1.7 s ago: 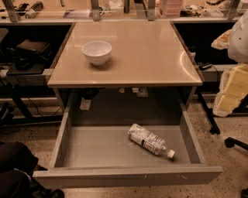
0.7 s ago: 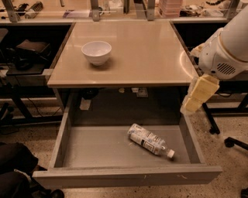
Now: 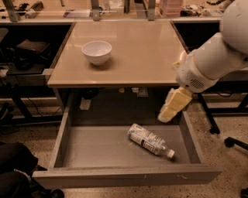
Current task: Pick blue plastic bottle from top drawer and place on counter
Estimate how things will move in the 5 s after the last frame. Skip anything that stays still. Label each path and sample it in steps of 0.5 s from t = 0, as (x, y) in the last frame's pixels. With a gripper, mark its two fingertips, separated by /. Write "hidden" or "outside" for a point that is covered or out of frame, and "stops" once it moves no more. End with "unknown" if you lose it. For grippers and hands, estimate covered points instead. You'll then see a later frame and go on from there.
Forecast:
clear plastic bottle with label: (150, 141) (150, 141) (150, 141) (150, 141) (150, 141) (150, 141) (150, 141) (150, 142) (152, 145) (156, 141) (167, 131)
robot gripper with yellow padded fingers: (163, 120)/(162, 113) (139, 122)/(141, 115) (130, 125)/(133, 118) (130, 132)/(133, 123) (130, 143)/(134, 131) (127, 146)/(132, 133) (123, 151)/(129, 137) (122, 152)/(129, 138) (123, 148)/(128, 139) (127, 141)/(131, 134) (136, 128)/(141, 122)

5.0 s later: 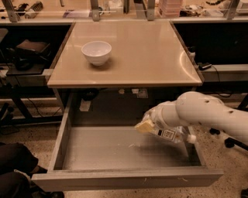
clear plastic bottle with label: (167, 131) (191, 112) (199, 98) (198, 86) (198, 75) (170, 60) (158, 53) (155, 55) (158, 59) (160, 60) (160, 60)
robot gripper with yellow padded fingers: (136, 128)/(141, 122) (156, 106)/(161, 101) (162, 93)/(167, 88) (162, 84)/(167, 79) (162, 74)/(166, 69) (138, 62)/(142, 56) (128, 52)/(133, 47) (127, 50)/(132, 45) (132, 55)/(137, 50) (134, 57)/(139, 51) (134, 57)/(139, 51)

